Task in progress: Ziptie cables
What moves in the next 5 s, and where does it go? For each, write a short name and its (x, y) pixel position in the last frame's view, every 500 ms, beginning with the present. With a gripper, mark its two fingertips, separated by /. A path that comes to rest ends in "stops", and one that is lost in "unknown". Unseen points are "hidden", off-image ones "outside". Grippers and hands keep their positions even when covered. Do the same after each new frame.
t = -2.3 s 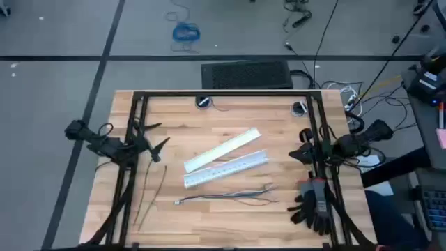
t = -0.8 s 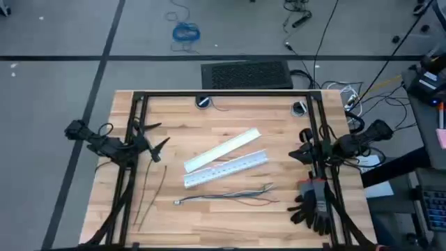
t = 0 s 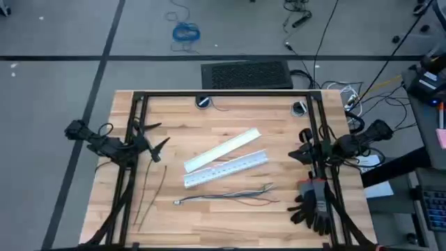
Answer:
left gripper: (162, 123)/(170, 137) (162, 123)/(170, 137) (162, 123)/(170, 137) (162, 123)/(170, 137) (162, 123)/(170, 137) (162, 124)/(170, 138) (165, 127)/(171, 141) (168, 131)/(171, 144) (166, 126)/(170, 141) (180, 135)/(182, 149) (201, 152)/(199, 167)
right gripper: (289, 153)/(289, 155) (289, 153)/(289, 155) (289, 153)/(289, 155) (289, 153)/(289, 155) (289, 152)/(289, 154) (289, 150)/(289, 152) (287, 141)/(287, 142) (285, 124)/(284, 126) (282, 117)/(282, 118) (265, 119)/(265, 121) (244, 131)/(244, 133)

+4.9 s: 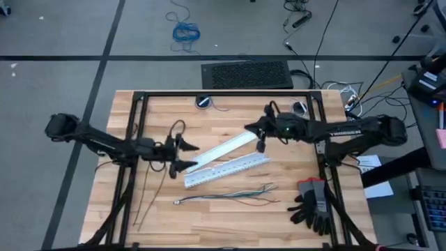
white cable duct cover: (222, 150) (222, 150) (222, 150) (221, 145) (221, 137) stops
white slotted cable duct: (226, 169) (226, 169) (226, 169) (223, 157) (221, 147) (220, 143) stops
black zip tie: (154, 199) (154, 199) (154, 199) (154, 199) (154, 199) (154, 199) (154, 199) (154, 199) (157, 198) (159, 197) (169, 186)
left gripper: (200, 149)/(198, 163) (204, 167)/(205, 180) (208, 185)/(211, 197) (197, 172)/(198, 185) (190, 158)/(191, 171) (183, 172)/(179, 185) (181, 181)/(172, 193) (172, 176)/(161, 183) (165, 175)/(160, 177) (164, 175)/(162, 176) (176, 165)/(174, 167)
right gripper: (244, 125)/(244, 128) (244, 151)/(244, 153) (244, 176)/(244, 178) (242, 166)/(242, 168) (236, 161)/(236, 163) (230, 168)/(230, 171) (217, 174)/(217, 176) (210, 177)/(210, 180) (210, 179)/(210, 181) (210, 179)/(210, 181) (218, 178)/(218, 180)

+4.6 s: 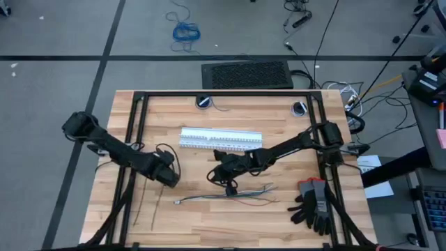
black zip tie: (159, 197) (171, 184) (184, 170) (186, 169) (186, 174) (186, 186) (189, 189) (191, 192) stops
left gripper: (164, 175)/(162, 176) (179, 163)/(177, 164) (193, 150)/(193, 152) (193, 150)/(193, 152) (189, 154)/(189, 156) (189, 164)/(189, 166) (191, 166)/(191, 168) stops
right gripper: (210, 179)/(210, 181) (220, 178)/(220, 179) (229, 176)/(230, 177) (233, 176)/(234, 177) (233, 175)/(234, 179) (221, 174)/(224, 185) (217, 184)/(228, 199) (222, 186)/(233, 200) (220, 192)/(230, 203) (218, 196)/(226, 205) (219, 199)/(223, 204)

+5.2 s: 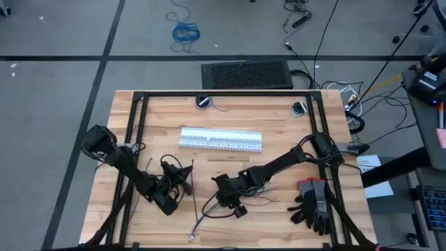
black zip tie: (193, 191) (194, 190) (197, 191) (200, 192) (202, 192) (203, 192) (206, 191) stops
multicolored wire bundle: (227, 202) (228, 202) (230, 201) (231, 196) (234, 192) (239, 189) (239, 184) (235, 184) stops
left gripper: (193, 165)/(193, 167) (193, 165)/(193, 167) (195, 165)/(195, 167) (197, 166)/(197, 168) (197, 166)/(197, 168) (198, 167)/(198, 169) (200, 165)/(200, 167) (203, 165)/(203, 167) stops
right gripper: (219, 199)/(222, 203) (219, 200)/(221, 202) (223, 200)/(225, 202) (221, 194)/(222, 196) (225, 189)/(226, 191) (237, 186)/(237, 188) (236, 182)/(236, 184) (221, 185)/(221, 187) (230, 187)/(232, 192) (226, 188)/(226, 197) (219, 182)/(220, 192)

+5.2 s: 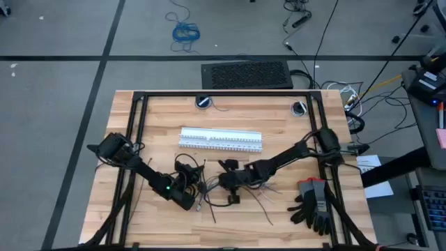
black zip tie: (207, 192) (207, 192) (210, 192) (212, 192) (211, 191) (209, 190) (213, 198) (222, 200) (230, 206) (236, 217) (238, 222)
multicolored wire bundle: (233, 184) (233, 184) (237, 182) (239, 181) (240, 185) (241, 190) (241, 191) (242, 191) (244, 193) (246, 198) (247, 199)
left gripper: (204, 165)/(204, 167) (205, 166)/(205, 168) (205, 166)/(205, 168) (205, 166)/(205, 168) (205, 164)/(205, 167) (206, 163)/(206, 165) (213, 171)/(213, 173) (221, 173)/(221, 175) (229, 180)/(229, 182) (236, 191)/(236, 193) (239, 196)/(239, 198)
right gripper: (219, 178)/(221, 188) (241, 186)/(242, 196) (250, 184)/(251, 192) (234, 178)/(236, 183) (226, 180)/(228, 185) (232, 190)/(233, 194) (236, 201)/(238, 207) (240, 210)/(241, 217) (245, 223)/(245, 229) (250, 242)/(250, 245) (251, 249)/(252, 250)

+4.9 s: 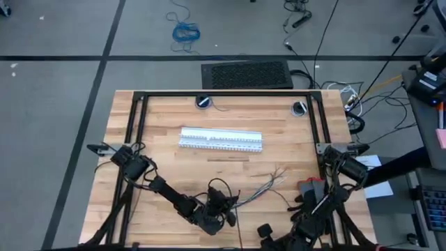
black zip tie: (238, 222) (238, 223) (238, 222) (237, 222) (236, 222) (236, 221) (236, 221) (237, 222) (235, 222) (231, 223) (229, 224)
left gripper: (238, 196)/(238, 198) (240, 197)/(240, 199) (238, 195)/(238, 197) (238, 195)/(238, 197) (238, 195)/(238, 197) (238, 195)/(238, 197) (236, 198)/(236, 200) (233, 202)/(233, 204) (231, 206)/(231, 208) (228, 209)/(228, 211) (224, 210)/(224, 212)
right gripper: (252, 249)/(252, 250) (248, 249)/(249, 250) (239, 249)/(240, 250) (238, 247)/(238, 250) (236, 245)/(237, 248) (235, 242)/(235, 244) (238, 233)/(238, 236) (241, 225)/(241, 227) (235, 220)/(236, 222) (232, 215)/(233, 218) (233, 214)/(233, 218)

